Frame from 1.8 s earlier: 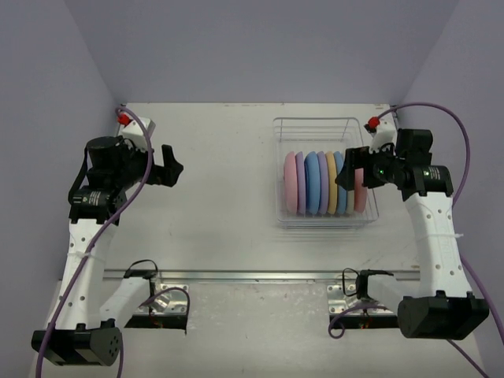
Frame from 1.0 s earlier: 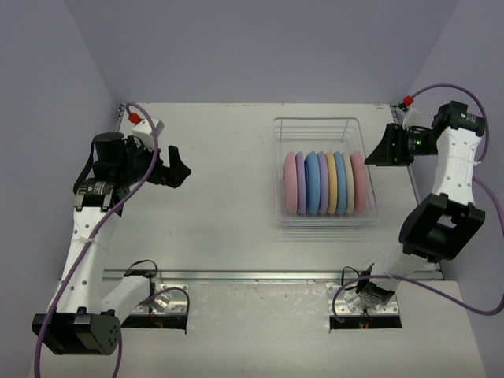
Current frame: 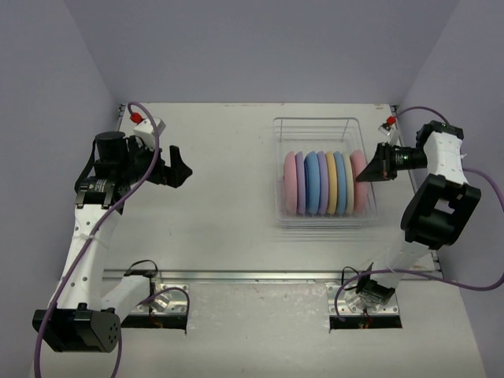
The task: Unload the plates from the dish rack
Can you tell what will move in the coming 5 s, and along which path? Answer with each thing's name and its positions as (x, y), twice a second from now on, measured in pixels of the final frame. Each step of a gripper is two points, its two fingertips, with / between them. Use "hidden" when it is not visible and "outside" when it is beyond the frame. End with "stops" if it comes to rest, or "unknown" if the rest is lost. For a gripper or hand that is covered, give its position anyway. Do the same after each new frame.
pink plate: (359, 181) (361, 172) (368, 147) (369, 116) (280, 146) (238, 176) (220, 179) (212, 175) (202, 161) (190, 151) (188, 148)
robot's left gripper: (168, 162)/(192, 172) (168, 162)/(192, 172) (168, 162)/(192, 172) (166, 155)/(191, 164) (163, 132)/(187, 138) (177, 149)/(193, 156) (180, 161)/(190, 165) (191, 170)/(191, 170) (166, 150)/(166, 150) (168, 156)/(168, 156) (165, 153)/(166, 152)
robot's right gripper: (357, 179)/(357, 179) (361, 172)/(361, 172) (373, 151)/(373, 151) (365, 133)/(365, 133) (286, 183)/(286, 183) (255, 192)/(255, 192) (244, 198)/(244, 198) (244, 204)/(238, 198) (277, 177)/(277, 146) (348, 166)/(377, 147) (341, 185)/(367, 177)

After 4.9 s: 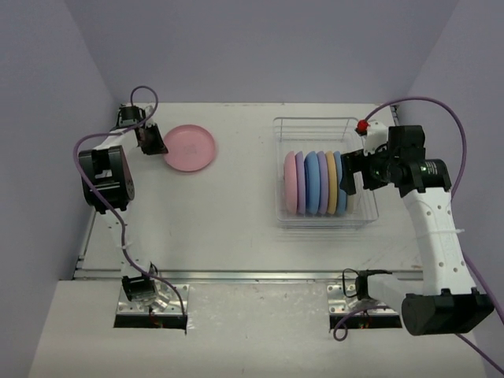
cream plate: (348, 183) (348, 183) (348, 183) (348, 183) (348, 183) (348, 183) (350, 180) (357, 160) (362, 129) (327, 114) (263, 154)
robot's left gripper: (166, 152)/(167, 151) (150, 153)/(167, 149) (131, 111)/(158, 113) (151, 117)/(180, 126) (154, 122)/(183, 131) (155, 127)/(184, 136) (156, 129)/(184, 137) (156, 129)/(184, 137) (157, 130)/(185, 137) (169, 121)/(195, 126) (176, 126)/(197, 134)
robot's right gripper: (342, 184)/(369, 176) (347, 170)/(372, 167) (353, 173)/(361, 172) (355, 168)/(361, 167) (349, 171)/(353, 171) (341, 179)/(342, 179) (347, 179)/(348, 179) (359, 158)/(359, 158) (369, 131)/(369, 131) (312, 154)/(312, 154) (274, 191)/(273, 191)

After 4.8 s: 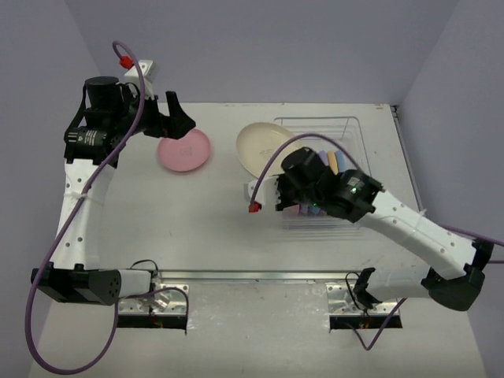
cream plate: (270, 152) (248, 158) (231, 158) (204, 141) (186, 141) (182, 146) stops
blue plate: (342, 181) (342, 181) (342, 181) (342, 181) (342, 181) (342, 181) (342, 181) (342, 181) (342, 181) (343, 171) (356, 145)
robot's left gripper: (170, 118)/(195, 124) (197, 146)/(214, 156) (209, 155)/(210, 156) (176, 141)/(176, 141) (166, 144)/(166, 144) (152, 153)/(163, 149) (139, 135)/(158, 131) (157, 130)/(181, 133) stops
robot's right gripper: (284, 181)/(284, 181) (263, 182)/(263, 182) (261, 187)/(259, 183) (310, 164)/(321, 133) (354, 170)/(379, 166) (345, 176)/(360, 176) (342, 176)/(350, 177) (343, 171)/(348, 173) (341, 167)/(342, 168) (346, 165)/(346, 165) (356, 144)/(356, 144)

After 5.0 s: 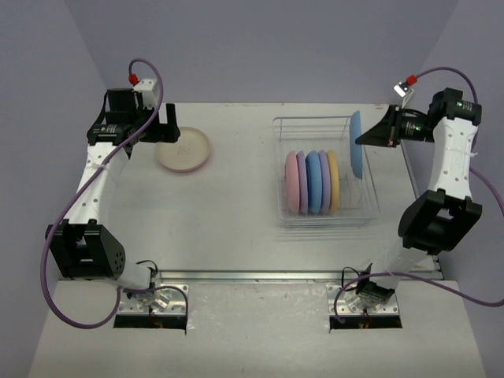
blue plate: (356, 145) (340, 117) (292, 149) (281, 157) (275, 166) (271, 167) (257, 165) (207, 137) (180, 143) (182, 147) (182, 147)
robot's left gripper: (153, 130)/(180, 134) (160, 127)/(186, 128) (190, 128)/(211, 137) (226, 155)/(242, 166) (234, 159)/(247, 169) (241, 164)/(246, 168) (242, 163)/(242, 163) (179, 135)/(179, 135) (157, 147)/(157, 147) (152, 149)/(164, 146) (147, 136)/(163, 133)
robot's right gripper: (357, 140)/(357, 140) (334, 134)/(334, 134) (293, 183)/(293, 183) (287, 190)/(287, 190) (283, 198)/(283, 198) (282, 198)/(282, 198) (282, 210)/(277, 196) (302, 176)/(315, 144) (334, 168)/(358, 159) (332, 170)/(351, 168) (333, 174)/(342, 174)

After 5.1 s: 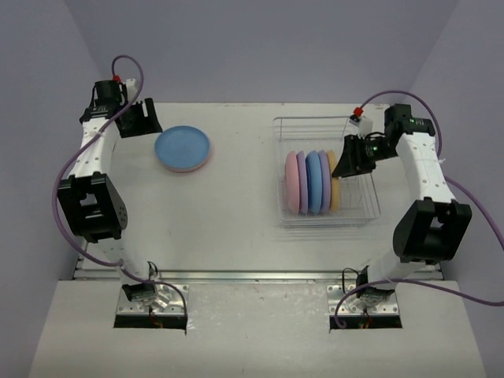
yellow plate: (333, 182) (333, 181) (352, 139) (351, 105) (266, 120) (247, 134) (227, 148) (208, 139) (191, 135) (184, 142) (182, 144)
robot's left gripper: (146, 132)/(163, 130) (157, 125)/(177, 126) (155, 123)/(181, 124) (161, 113)/(187, 116) (164, 95)/(188, 99) (181, 122)/(200, 127) (198, 141)/(198, 141) (178, 129)/(178, 129) (168, 134)/(168, 134) (150, 142)/(163, 138) (139, 129)/(161, 124)
robot's right gripper: (334, 175)/(341, 175) (331, 177)/(331, 177) (354, 143)/(354, 143) (340, 114)/(340, 114) (265, 153)/(265, 153) (246, 166)/(246, 166) (241, 174)/(240, 174) (274, 158)/(277, 131) (352, 145)/(375, 138) (344, 160)/(356, 161) (325, 167)/(336, 167)

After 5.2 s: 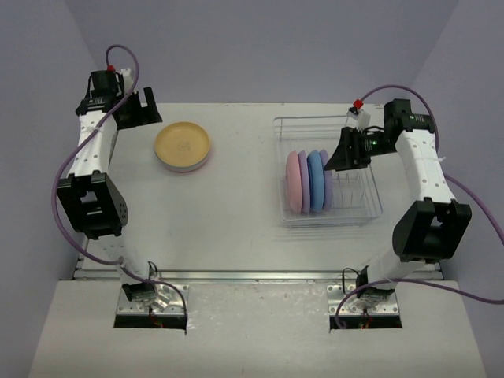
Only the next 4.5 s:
purple plate: (326, 180) (326, 180) (329, 168) (324, 143) (303, 122) (260, 144) (241, 148) (228, 149) (189, 129) (182, 140)
robot's left gripper: (140, 124)/(163, 121) (168, 126)/(192, 127) (166, 125)/(190, 126) (167, 126)/(192, 126) (167, 105)/(192, 106) (175, 107)/(197, 115) (209, 144)/(220, 152) (205, 142)/(205, 142) (164, 129)/(164, 129) (156, 142)/(167, 139)
robot's right gripper: (325, 168)/(334, 169) (325, 174)/(329, 175) (328, 169)/(328, 169) (341, 136)/(341, 136) (291, 143)/(291, 143) (270, 172)/(270, 172) (255, 175)/(255, 175) (265, 186)/(256, 165) (318, 152)/(340, 127) (333, 167)/(353, 162)

